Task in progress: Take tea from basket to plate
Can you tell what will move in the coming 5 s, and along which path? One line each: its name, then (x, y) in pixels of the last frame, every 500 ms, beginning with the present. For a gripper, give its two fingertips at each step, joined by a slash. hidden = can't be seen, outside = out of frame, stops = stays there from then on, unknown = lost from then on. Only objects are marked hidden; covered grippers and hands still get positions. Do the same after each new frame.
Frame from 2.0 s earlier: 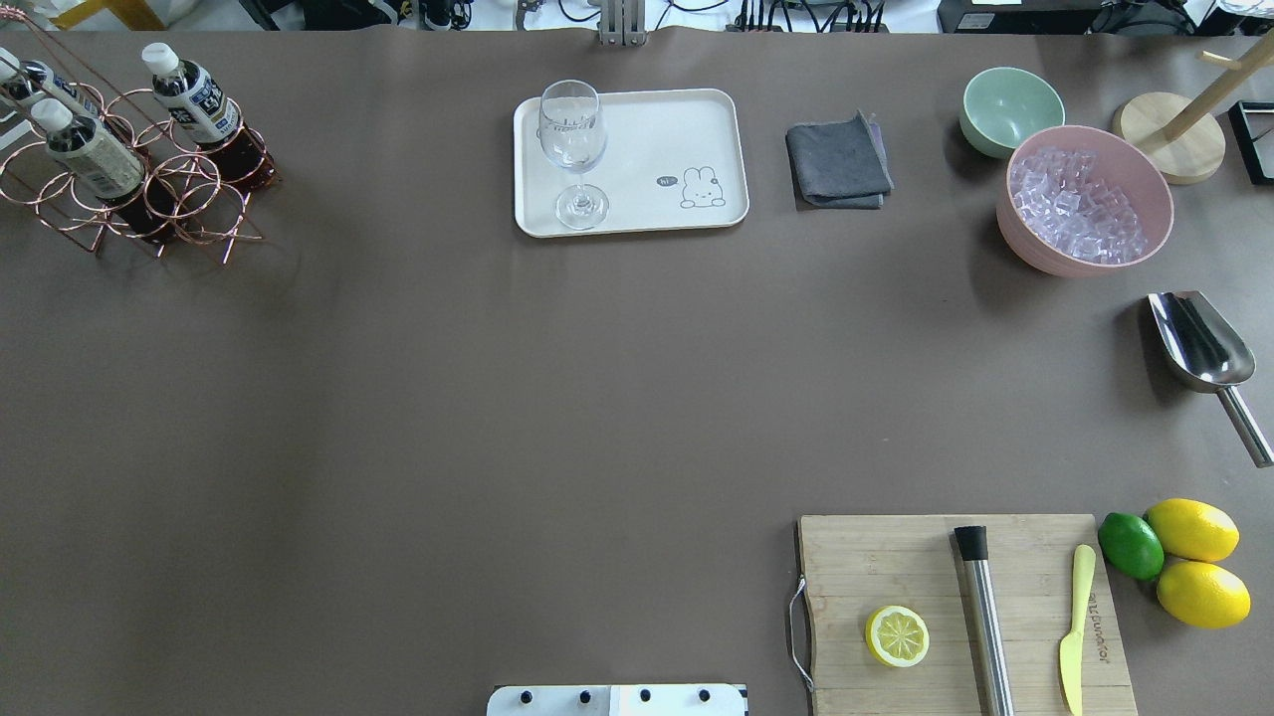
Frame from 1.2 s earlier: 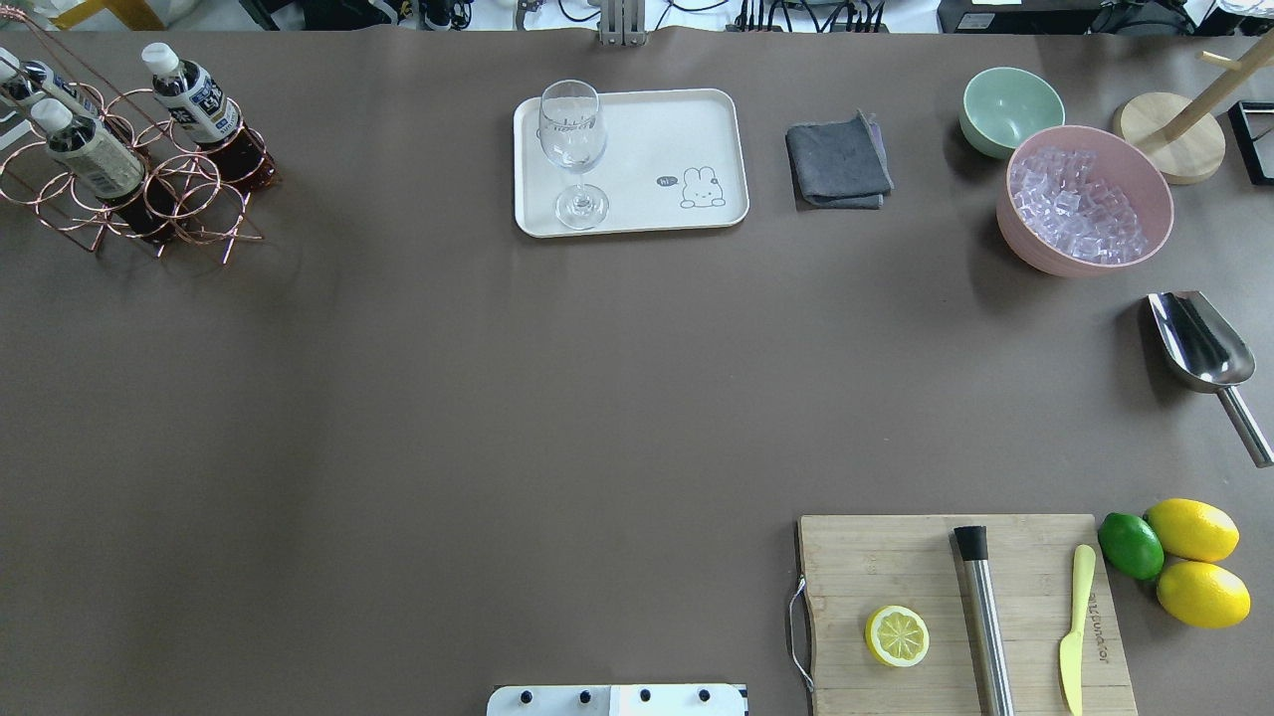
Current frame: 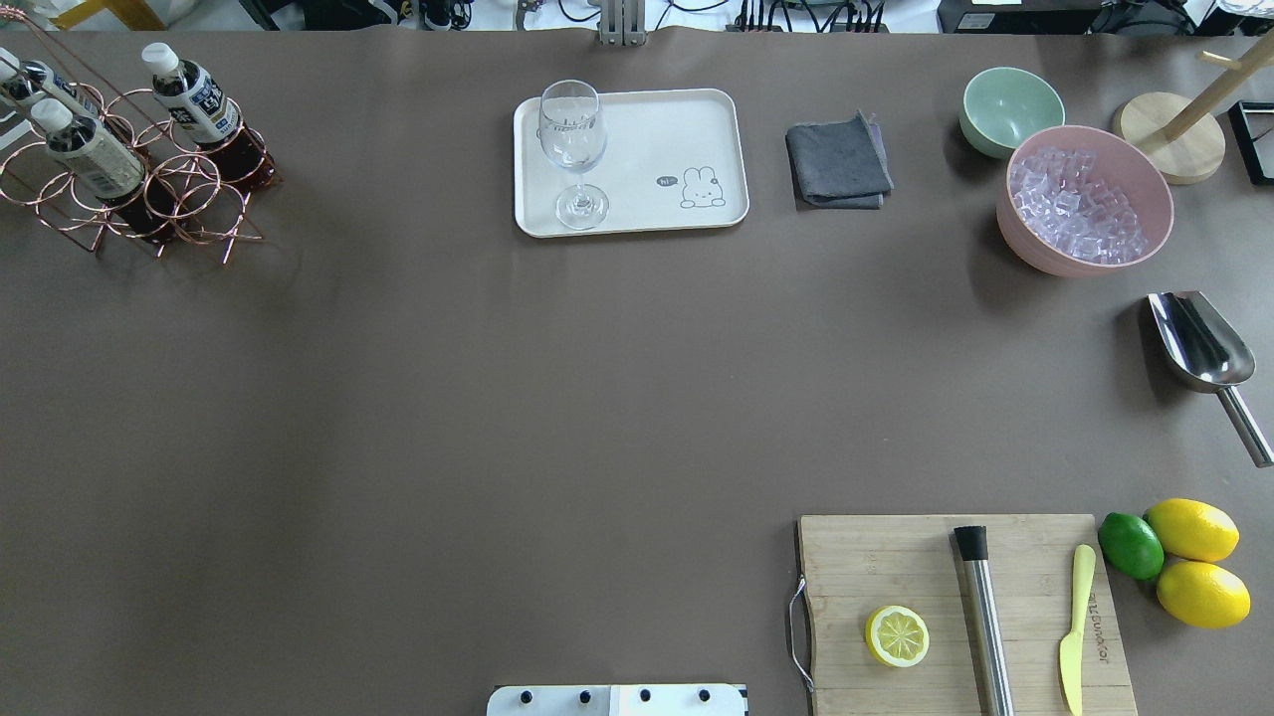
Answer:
robot's left gripper: outside outside outside outside outside outside outside outside outside outside outside/(6, 36)
robot's right gripper: outside outside (1217, 180)/outside (1083, 172)/(1153, 149) (1021, 183)/(1085, 158) (986, 186)/(1047, 165) (986, 189)/(1047, 169) (991, 194)/(1051, 174) (998, 199)/(1059, 179) stops

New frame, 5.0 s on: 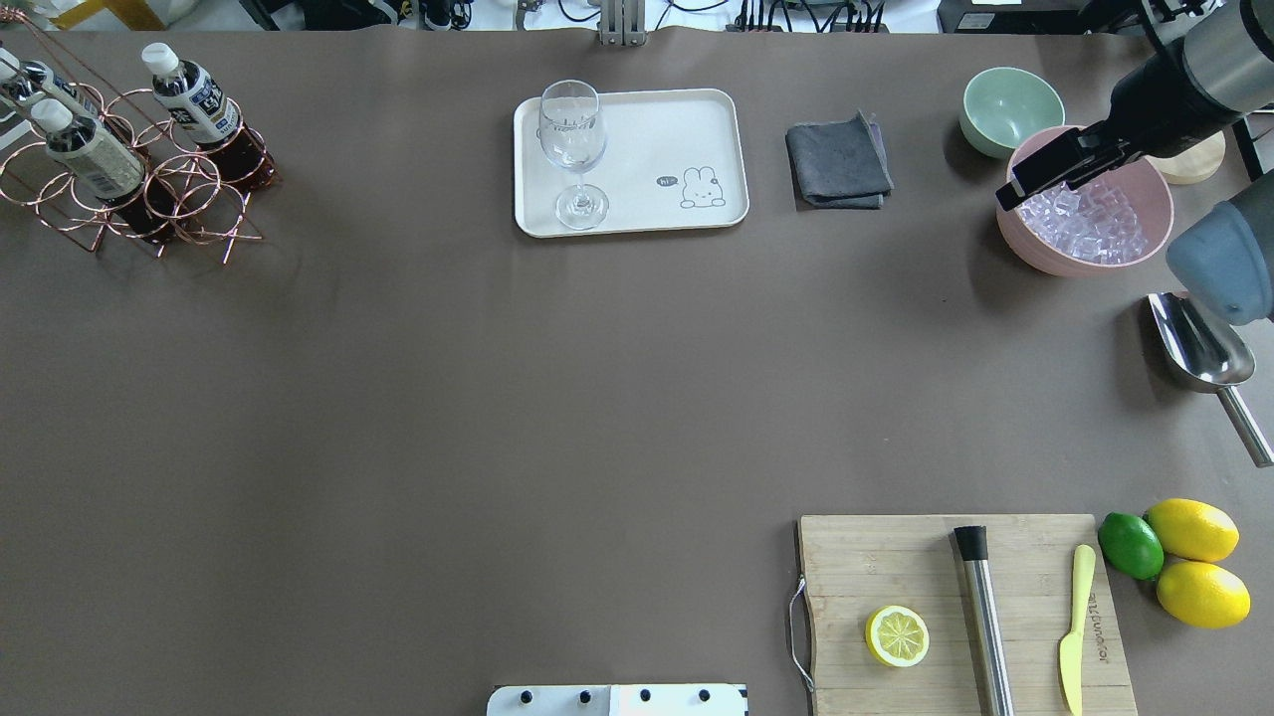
copper wire basket: (131, 167) (129, 167) (126, 175) (218, 225) (336, 277) (439, 320) (525, 336) (555, 360) (579, 361) (591, 375) (603, 390)
tea bottle with white cap: (211, 121) (209, 120) (210, 120) (304, 160) (421, 208) (524, 249) (612, 267) (633, 292) (653, 293) (666, 307) (679, 320)
tea bottle with white cap: (108, 171) (104, 171) (97, 178) (202, 238) (328, 297) (433, 343) (524, 360) (553, 386) (579, 391) (590, 406) (601, 422)
tea bottle with white cap: (60, 115) (57, 114) (52, 112) (126, 170) (232, 229) (338, 271) (434, 285) (458, 317) (478, 323) (491, 336) (503, 350)
robot's left gripper: outside/(6, 36) outside/(2, 33) outside (32, 61)/(36, 39) (229, 162)/(229, 139) (387, 221)/(385, 197) (481, 249)/(479, 226) (520, 269)/(516, 246) (563, 294)/(557, 270) (585, 318)/(578, 293) (578, 323)/(572, 298)
robot's right gripper: (1002, 202)/(1063, 182) (1003, 203)/(1064, 184) (1003, 203)/(1064, 184) (1005, 205)/(1066, 186) (1009, 208)/(1070, 189) (1010, 210)/(1072, 191) (1014, 213)/(1076, 194) stops

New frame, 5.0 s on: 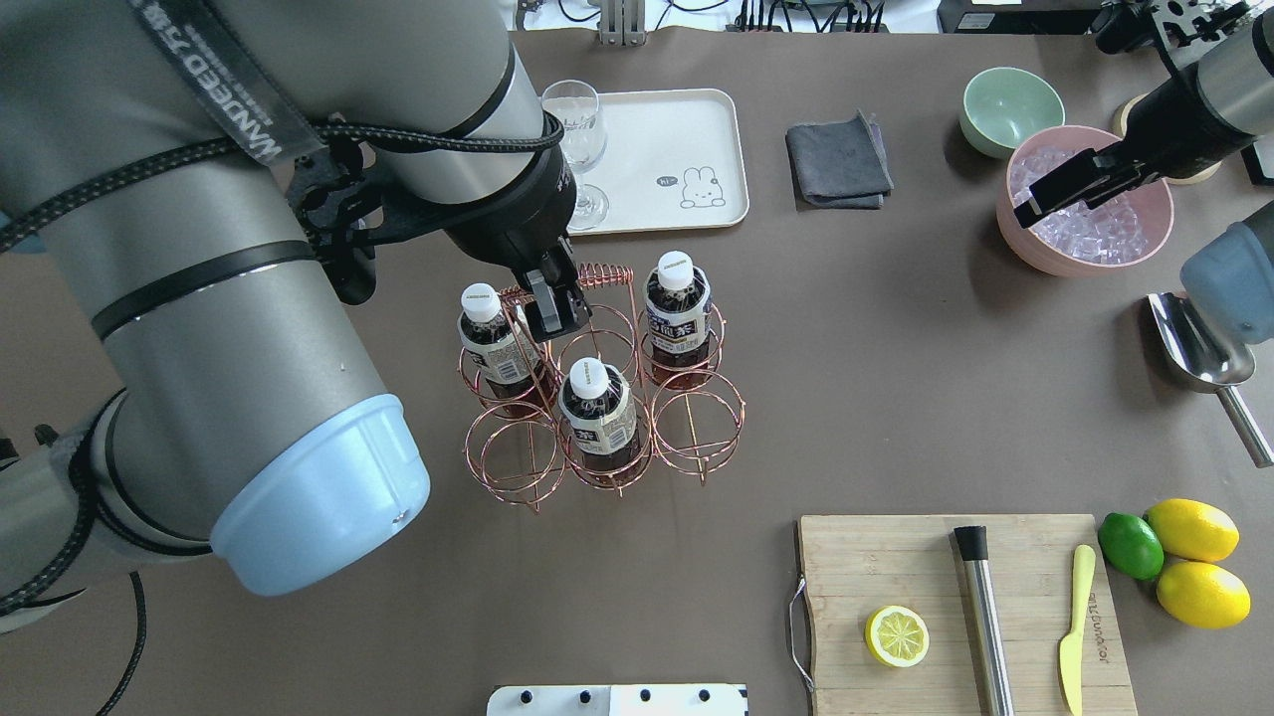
copper wire basket: (603, 390) (593, 391) (610, 393) (621, 419) (630, 403) stops
tea bottle with white cap: (679, 320) (670, 323) (684, 324) (697, 359) (707, 340) (707, 361) (705, 355) stops
tea bottle with white cap: (601, 422) (591, 422) (608, 421) (619, 449) (627, 430) (621, 447) (623, 441) stops
tea bottle with white cap: (504, 350) (496, 349) (515, 349) (528, 373) (539, 354) stops
robot's left gripper: (579, 323)/(573, 298) (570, 323)/(564, 298) (593, 335)/(587, 311) (613, 346)/(608, 322) (618, 349)/(614, 324) (619, 355)/(615, 331) (620, 352)/(616, 327) stops
robot's right gripper: (1020, 219)/(1083, 201) (1019, 216)/(1083, 200) (1013, 184)/(1082, 166) (966, 132)/(1038, 113) (891, 139)/(958, 113) (833, 180)/(886, 129) (744, 273)/(787, 209) (730, 316)/(766, 244) (708, 343)/(742, 269) (700, 349)/(733, 276) (695, 342)/(718, 290)

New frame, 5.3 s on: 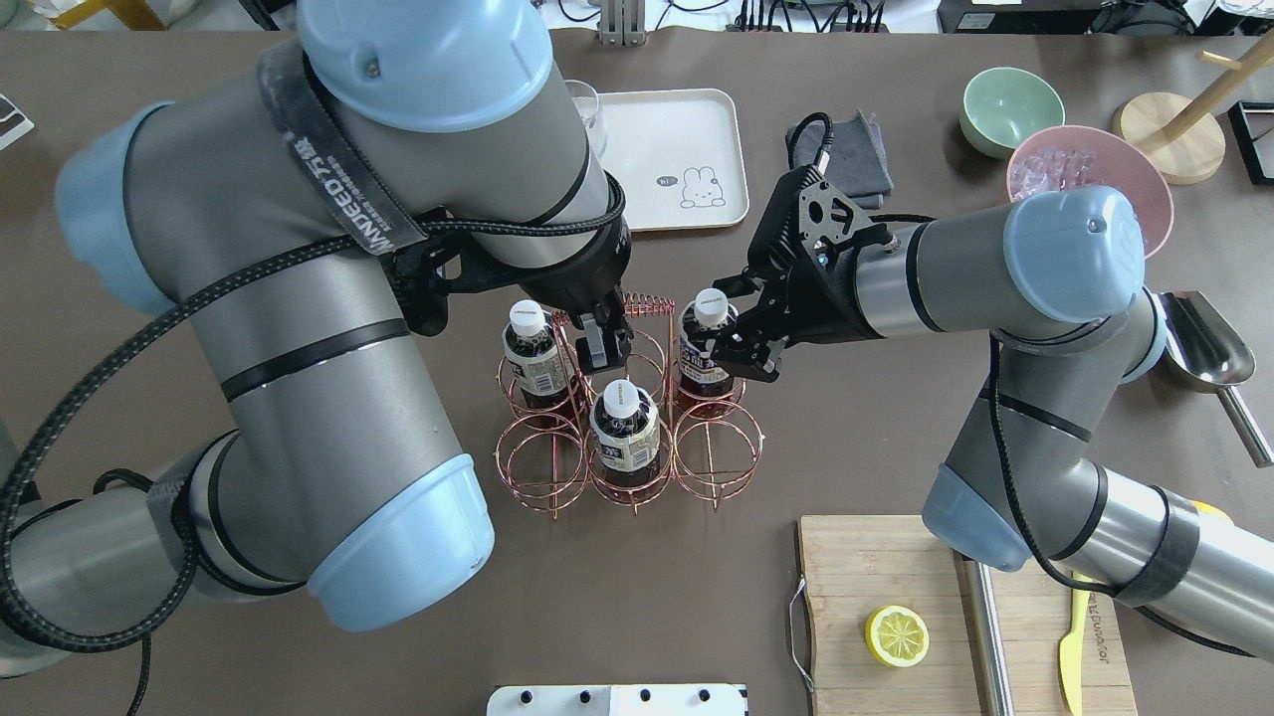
copper wire basket: (629, 410) (630, 410) (631, 412) (626, 420) (627, 419) (637, 413) (649, 403) (654, 383) (626, 349) (558, 321) (469, 292)
tea bottle with white cap: (707, 350) (708, 353) (709, 360) (709, 369) (720, 358) (741, 301) (763, 230) (771, 164) (753, 95) (743, 53) (720, 60)
tea bottle with white cap: (627, 438) (628, 438) (627, 440) (622, 447) (625, 448) (637, 438) (650, 428) (651, 415) (621, 382) (552, 349) (460, 315)
tea bottle with white cap: (538, 358) (539, 359) (541, 359) (543, 359) (542, 363) (543, 367) (550, 364) (557, 344) (531, 313) (468, 281) (388, 243)
robot's left gripper: (621, 345)/(618, 320) (624, 344)/(620, 319) (624, 344)/(620, 319) (625, 343)/(621, 318) (626, 344)/(622, 319) (626, 345)/(622, 320) (627, 342)/(624, 317) (625, 334)/(621, 309) (590, 274)/(585, 249) (508, 234)/(505, 209) (401, 201)/(401, 178)
robot's right gripper: (694, 341)/(716, 291) (696, 335)/(712, 298) (703, 338)/(714, 310) (699, 346)/(709, 317) (710, 337)/(720, 307) (744, 276)/(755, 246) (781, 185)/(795, 156) (786, 113)/(802, 86) (752, 27)/(769, 4) outside (715, 6)/outside

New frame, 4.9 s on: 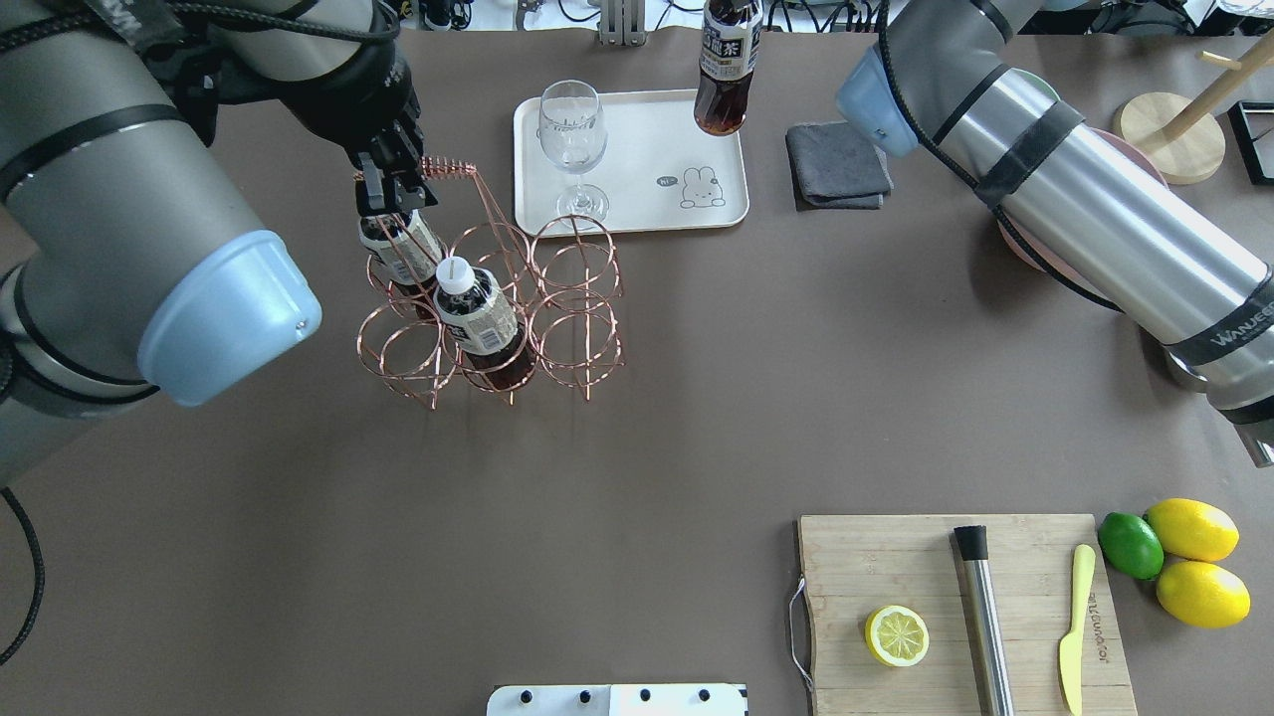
copper wire basket: (492, 300) (414, 273) (342, 247) (284, 256) (237, 260) (189, 259) (152, 225) (134, 197) (114, 173) (104, 174) (109, 159)
tea bottle with white cap: (729, 52) (697, 81) (683, 107) (681, 113) stops
tea bottle with white cap: (484, 324) (401, 293) (323, 267) (258, 268) (206, 269) (156, 267) (119, 233) (101, 206) (79, 179) (72, 181) (80, 170)
tea bottle with white cap: (408, 255) (338, 216) (275, 186) (227, 187) (187, 189) (145, 189) (102, 152) (82, 128) (61, 108) stops
robot's left gripper: (431, 213)/(431, 190) (329, 166)/(332, 143) (231, 144)/(237, 122) (165, 142)/(175, 122) (101, 124)/(114, 106) (41, 142)/(56, 125) outside/(12, 104) outside outside outside outside
robot's right gripper: outside (691, 30)/(710, 12) (675, 62)/(693, 44) (677, 71)/(694, 53) (679, 73)/(696, 55) (681, 75)/(699, 57) (675, 86)/(715, 45) (679, 86)/(729, 35) (767, 69)/(820, 17) (985, 50)/(1045, 9) (1209, 104)/outside

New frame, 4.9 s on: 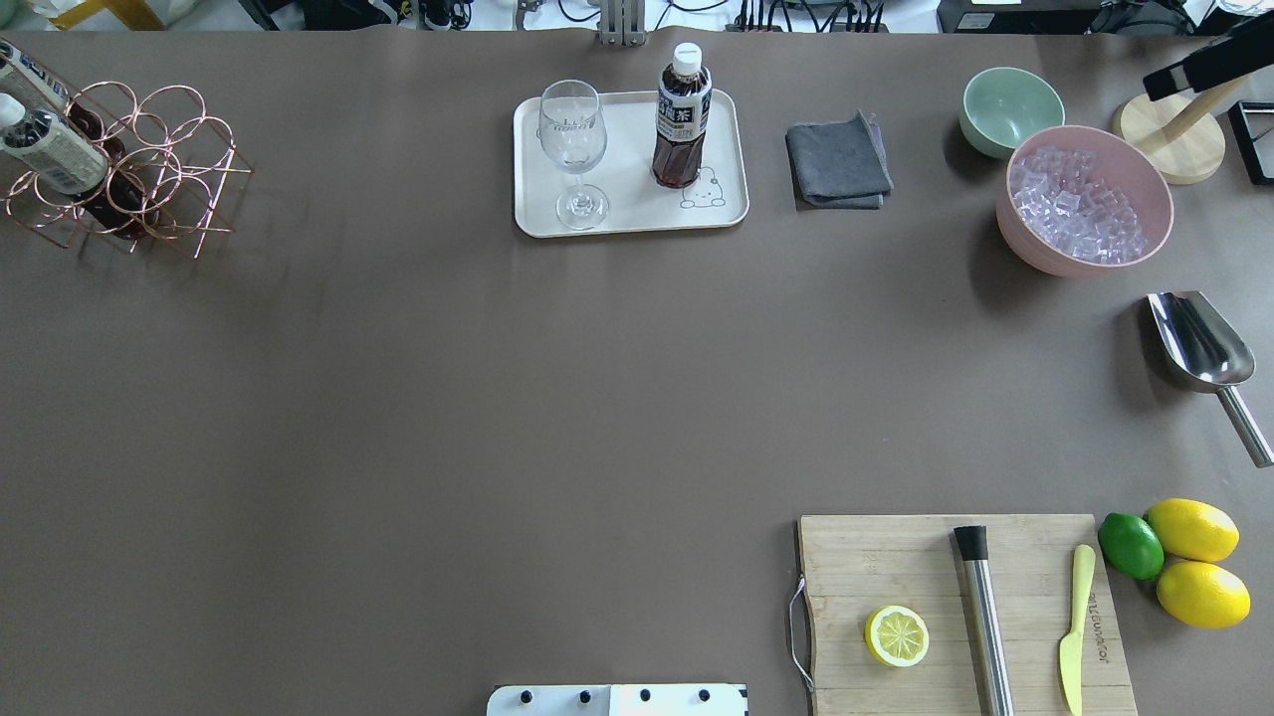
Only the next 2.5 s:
copper wire basket: (105, 159) (117, 159) (129, 159) stops
tea bottle with white cap: (76, 169) (89, 174) (103, 178) stops
robot's right gripper: (1157, 90)/(1220, 56) outside outside outside stops

